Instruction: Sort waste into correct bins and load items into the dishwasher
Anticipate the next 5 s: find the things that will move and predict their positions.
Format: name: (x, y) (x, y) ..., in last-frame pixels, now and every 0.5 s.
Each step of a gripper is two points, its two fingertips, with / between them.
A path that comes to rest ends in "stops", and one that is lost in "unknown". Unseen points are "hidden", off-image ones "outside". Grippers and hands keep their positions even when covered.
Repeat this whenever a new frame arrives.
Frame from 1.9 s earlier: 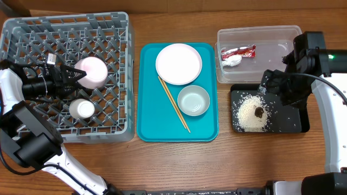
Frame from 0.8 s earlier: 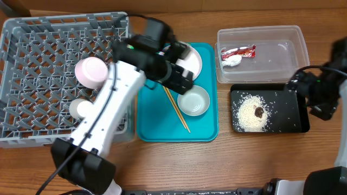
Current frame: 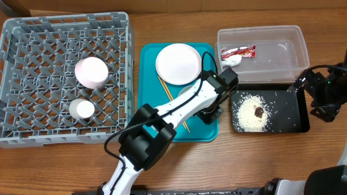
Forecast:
grey bowl: (194, 100) (188, 95) hidden (118, 28) (110, 28) (106, 31) (98, 39) (94, 43) stops
wooden chopstick: (176, 106) (149, 110) (143, 111) stops
wooden chopstick: (172, 102) (144, 101) stops
robot's left gripper: (198, 113)/(206, 120) (199, 106)/(199, 106) (169, 52)/(169, 52) (123, 32)/(123, 32) (111, 28)/(111, 28) (105, 32)/(105, 32) (81, 47)/(82, 41) (59, 51)/(66, 41) (71, 58)/(93, 46) (97, 77)/(126, 67) (128, 94)/(159, 89)

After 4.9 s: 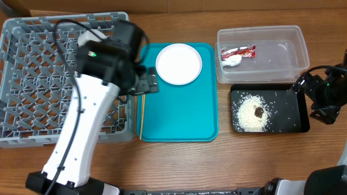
wooden chopstick: (143, 111) (143, 111) (145, 110) (155, 110) (160, 109) (152, 102) (139, 90) (127, 78) (120, 78) (119, 85) (118, 88)
robot's left gripper: (121, 93)/(153, 87) (138, 105)/(166, 102) (142, 109)/(167, 108) (143, 111)/(167, 111) (153, 113)/(165, 112) (159, 113)/(160, 113) (155, 111)/(156, 111) (133, 78)/(133, 78) (120, 73)/(121, 73) (113, 75)/(126, 75) (143, 79)/(156, 79)

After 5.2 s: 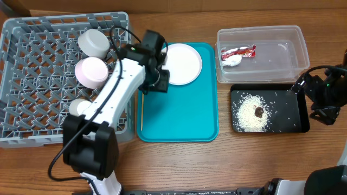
wooden chopstick: (143, 101) (143, 101) (143, 101) (146, 101) (153, 100) (153, 101) (127, 80) (114, 75) (123, 82) (118, 88) (118, 88)
robot's left gripper: (152, 88)/(165, 89) (147, 99)/(161, 99) (144, 101)/(158, 101) (141, 104)/(157, 104) (152, 105)/(155, 105) (152, 103)/(152, 103) (127, 83)/(127, 83) (113, 78)/(114, 78) (114, 90)/(124, 88) (112, 114)/(118, 112) (115, 130)/(119, 128)

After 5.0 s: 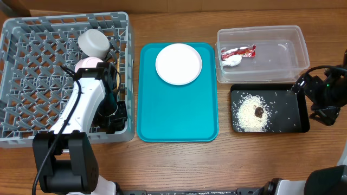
pale pink plate: (179, 64) (179, 64) (179, 64) (179, 64) (179, 64) (179, 64) (179, 64) (178, 67) (176, 73) (168, 75) (160, 56)
robot's left gripper: (115, 130)/(119, 128) (112, 136)/(115, 135) (111, 136)/(115, 135) (111, 135)/(115, 134) (104, 105)/(109, 104) (129, 62)/(153, 65) (171, 57)/(193, 67) (178, 84)/(194, 93) (181, 93)/(185, 96) (186, 85)/(186, 86) (184, 59)/(184, 59)

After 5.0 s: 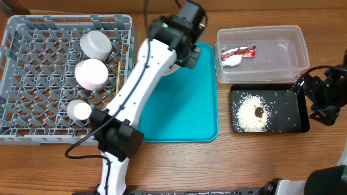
pale pink plate: (160, 56) (134, 61) (129, 57) (126, 61) (123, 66) stops
robot's left gripper: (184, 59)/(184, 59) (157, 55)/(157, 55) (142, 45)/(142, 45) (136, 50)/(136, 50) (113, 63)/(124, 55) (85, 77)/(112, 67) (98, 99)/(126, 92) (94, 129)/(123, 123) (76, 129)/(111, 124) (77, 136)/(111, 130) (77, 139)/(112, 133)
robot's right gripper: (287, 95)/(310, 116) (287, 95)/(310, 116) (287, 95)/(310, 116) (287, 95)/(310, 116) (287, 95)/(310, 116) (263, 77)/(288, 90) (246, 73)/(274, 79) (249, 86)/(277, 92) (258, 106)/(288, 111) stops

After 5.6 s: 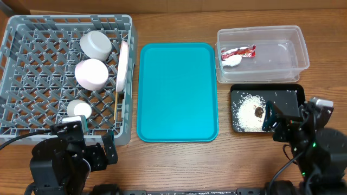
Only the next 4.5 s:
robot's left gripper: (77, 139)/(112, 133) (77, 139)/(112, 133) (77, 139)/(112, 133) (77, 139)/(112, 133) (77, 139)/(112, 133) (77, 139)/(112, 133) (86, 130)/(118, 126) (94, 114)/(124, 112) (96, 111)/(126, 110) (100, 115)/(128, 114)
robot's right gripper: (268, 102)/(299, 107) (259, 104)/(287, 104) (255, 108)/(282, 107) (252, 110)/(279, 109) stops

